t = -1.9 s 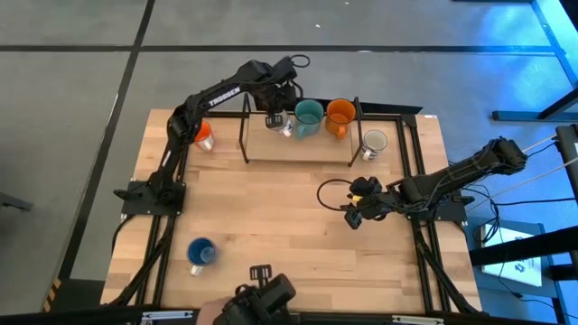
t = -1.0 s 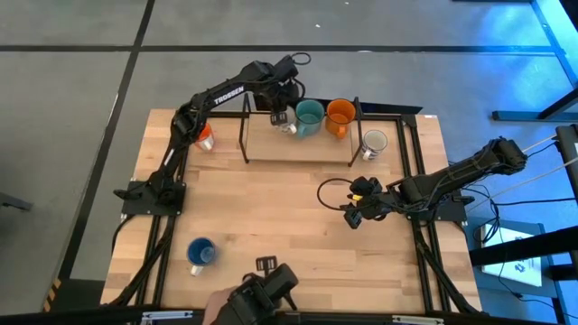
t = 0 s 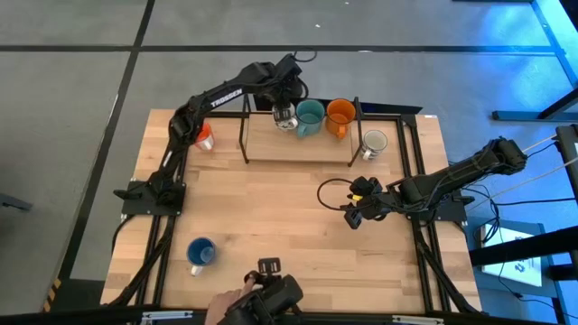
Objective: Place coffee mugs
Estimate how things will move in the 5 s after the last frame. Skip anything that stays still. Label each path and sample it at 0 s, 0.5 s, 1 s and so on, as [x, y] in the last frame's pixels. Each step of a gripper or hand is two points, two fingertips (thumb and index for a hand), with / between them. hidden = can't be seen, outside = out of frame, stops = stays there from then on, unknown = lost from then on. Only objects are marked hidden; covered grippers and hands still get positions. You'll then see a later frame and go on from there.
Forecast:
white mug with dark rim and print: [373, 144] [373, 144] [373, 144] [373, 144] [373, 144] [373, 144] [373, 144] hidden [375, 154] [365, 168] [346, 166]
human hand: [240, 295]/[252, 277] [237, 321]/[246, 304] outside outside outside outside outside outside outside outside outside
robot's left gripper: [287, 97]/[288, 104] [287, 101]/[288, 109] [264, 138]/[266, 144] [253, 160]/[255, 167] stops
robot's right gripper: [340, 207]/[347, 198] [339, 207]/[345, 198] [340, 204]/[346, 194] [350, 190]/[356, 181] [377, 154]/[387, 146] [377, 157]/[384, 148] [375, 159]/[377, 147] [374, 159]/[375, 153] [376, 160]/[376, 160] [372, 180]/[372, 180] [346, 176]/[346, 176]

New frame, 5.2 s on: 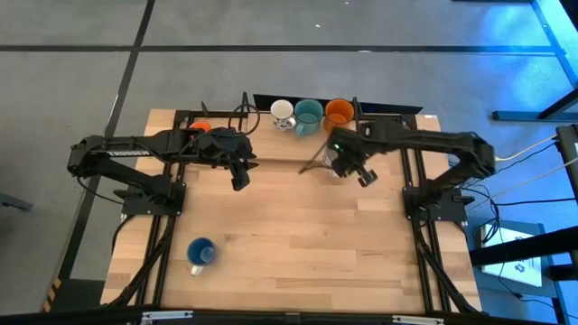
white mug with dark rim and print: [337, 159] [340, 148] [340, 146] [341, 144] [342, 144] hidden [342, 143] stops
white mug with blue interior: [201, 254] [201, 254] [201, 254] [201, 254] [201, 254] [201, 254] [201, 254] [202, 254] [204, 253] [228, 239] [265, 204]
robot's left gripper: [257, 158]/[259, 164] [257, 157]/[259, 164] [259, 157]/[261, 163] [260, 157]/[261, 164] [260, 157]/[261, 164] [258, 178]/[259, 187] [217, 225]/[215, 235] [211, 231]/[208, 242] [209, 233]/[207, 243] [220, 239]/[219, 240] [262, 185]/[262, 185]
robot's right gripper: [344, 167]/[344, 167] [347, 157]/[347, 157] [348, 153]/[347, 152] [350, 151]/[346, 146] [345, 148]/[343, 140] [337, 188]/[337, 179] [344, 213]/[345, 204] [344, 216]/[346, 209] [344, 216]/[346, 208] [343, 211]/[346, 203] [342, 205]/[345, 197]

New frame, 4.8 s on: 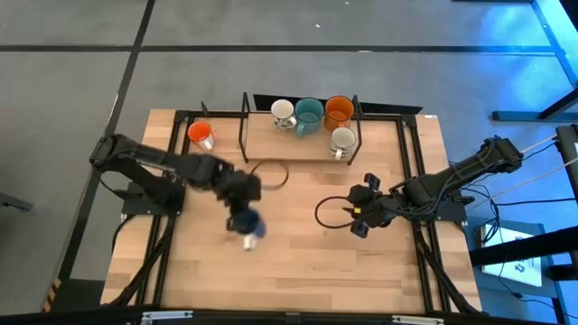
white mug with blue interior: [251, 227] [286, 169] [307, 142] [309, 141] [309, 141] [311, 140] stops
robot's left gripper: [249, 211]/[249, 211] [283, 153]/[283, 154] [306, 127]/[306, 127] [308, 129]/[308, 130] [309, 129]/[309, 130] [311, 125]/[312, 130] [312, 118]/[313, 124] [285, 113]/[287, 120] [230, 118]/[234, 122] [209, 130]/[214, 133] [203, 136]/[208, 139]
robot's right gripper: [343, 209]/[345, 201] [348, 192]/[352, 184] stops

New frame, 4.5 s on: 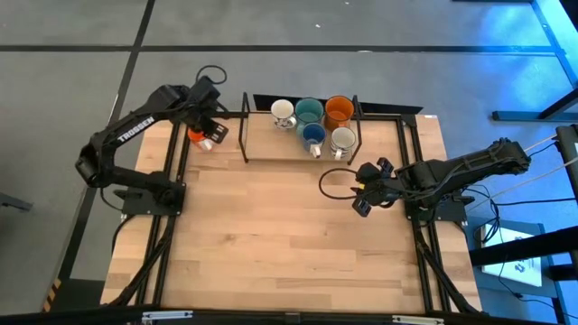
white mug with orange interior: [201, 135] [201, 135] [201, 135] [201, 135] [206, 131] [231, 126] [256, 122] [270, 124] [276, 132] [283, 139] [283, 139]
robot's left gripper: [209, 130]/[214, 133] [203, 136]/[208, 139] [209, 132]/[214, 134] [209, 132]/[214, 135] [212, 136]/[212, 136] [215, 116]/[216, 116] [257, 112]/[257, 112] [279, 136]/[280, 137] [288, 148]/[288, 148] [290, 146]/[292, 147] [291, 140]/[295, 144]

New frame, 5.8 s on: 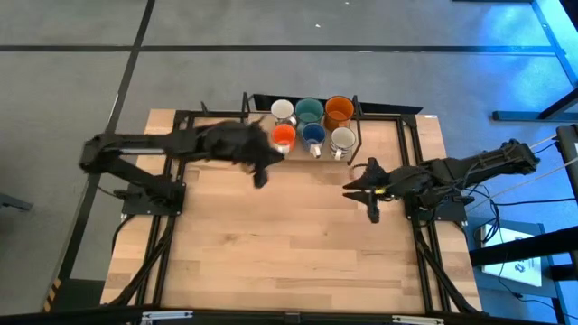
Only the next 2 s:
robot's left gripper: [285, 156]/[286, 158] [258, 181]/[258, 181] [248, 187]/[248, 188] [237, 186]/[237, 186] [233, 185]/[233, 186]
robot's right gripper: [342, 194]/[343, 189] [361, 186]/[361, 184] [368, 189]/[367, 187] [374, 191]/[374, 189] [366, 192]/[365, 189]

